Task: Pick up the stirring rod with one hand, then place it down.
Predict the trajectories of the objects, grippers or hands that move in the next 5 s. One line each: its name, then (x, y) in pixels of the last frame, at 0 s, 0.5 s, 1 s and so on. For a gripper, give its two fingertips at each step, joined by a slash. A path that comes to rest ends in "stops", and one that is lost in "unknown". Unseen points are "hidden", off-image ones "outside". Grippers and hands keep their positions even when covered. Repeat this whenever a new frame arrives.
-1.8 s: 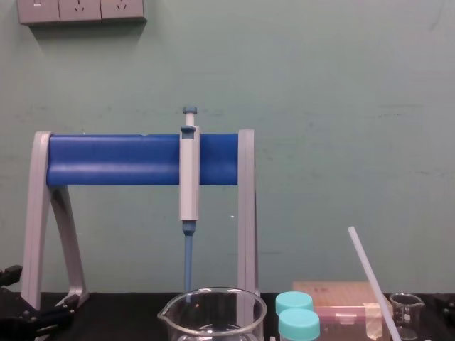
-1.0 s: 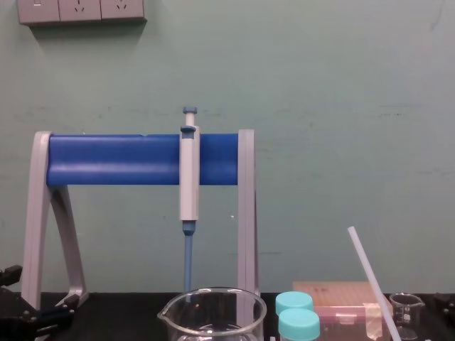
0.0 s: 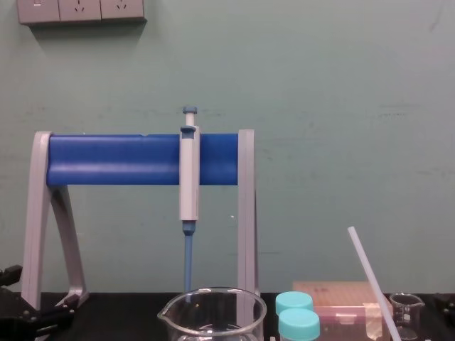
right gripper: (437, 300)/(454, 277) (437, 300)/(454, 277) (438, 300)/(454, 277) (439, 298)/(454, 275) (438, 295)/(454, 271) (434, 291)/(454, 266) (429, 285)/(454, 260) (416, 275)/(448, 248) (390, 258)/(430, 229) (365, 241)/(412, 210) (350, 237)/(397, 212)

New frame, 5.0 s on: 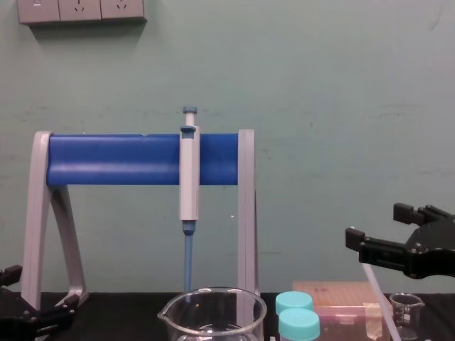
white stirring rod: (375, 284) (375, 284) (375, 284) (375, 284) (376, 284) (378, 284) (380, 284) (380, 284) (383, 280) (388, 265) (394, 244)
right gripper: (350, 237)/(397, 212) (343, 253)/(388, 232) (341, 266)/(385, 247) (342, 266)/(386, 249) (349, 264)/(381, 251) (356, 262)/(377, 253) (363, 259)/(372, 255) (365, 259)/(371, 256) (366, 251)/(372, 248) (368, 222)/(375, 218) (371, 184)/(378, 181)

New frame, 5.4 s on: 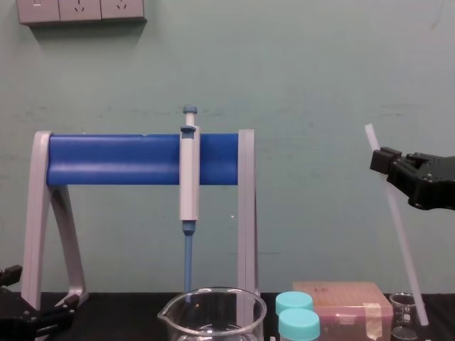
white stirring rod: (398, 224) (410, 217) stops
right gripper: (375, 160)/(382, 156) (389, 156)/(397, 152) (390, 159)/(399, 155) stops

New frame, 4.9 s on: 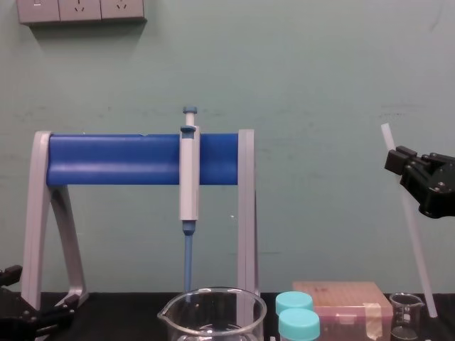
white stirring rod: (411, 220) (401, 221) (393, 227) (385, 234) (379, 239) (378, 243) (381, 247) (376, 253) (373, 260) (370, 266) (369, 269)
right gripper: (390, 160)/(398, 156) (378, 161)/(387, 156) (370, 166)/(378, 161) (361, 171)/(370, 166) (355, 177)/(363, 172) (354, 183)/(363, 178) (358, 192)/(366, 187) (355, 202)/(363, 198) (353, 216)/(360, 211) (351, 227)/(358, 222) (350, 234)/(357, 229)

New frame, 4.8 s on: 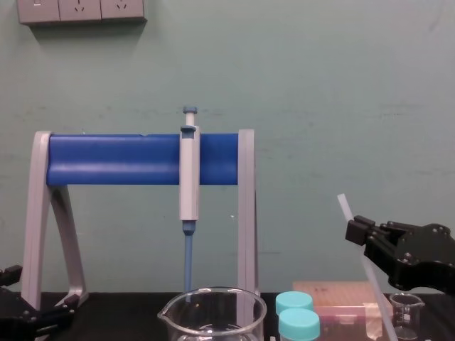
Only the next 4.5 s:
white stirring rod: (369, 268) (368, 272) (368, 276) (365, 278) (360, 280) (366, 286) stops
right gripper: (350, 231)/(357, 226) (350, 238)/(357, 233) (350, 246)/(357, 241) (346, 250)/(358, 242) (340, 251)/(359, 238) (331, 255)/(364, 234) (329, 258)/(369, 232) (330, 254)/(370, 227) (356, 239)/(401, 214) (382, 223)/(432, 201)

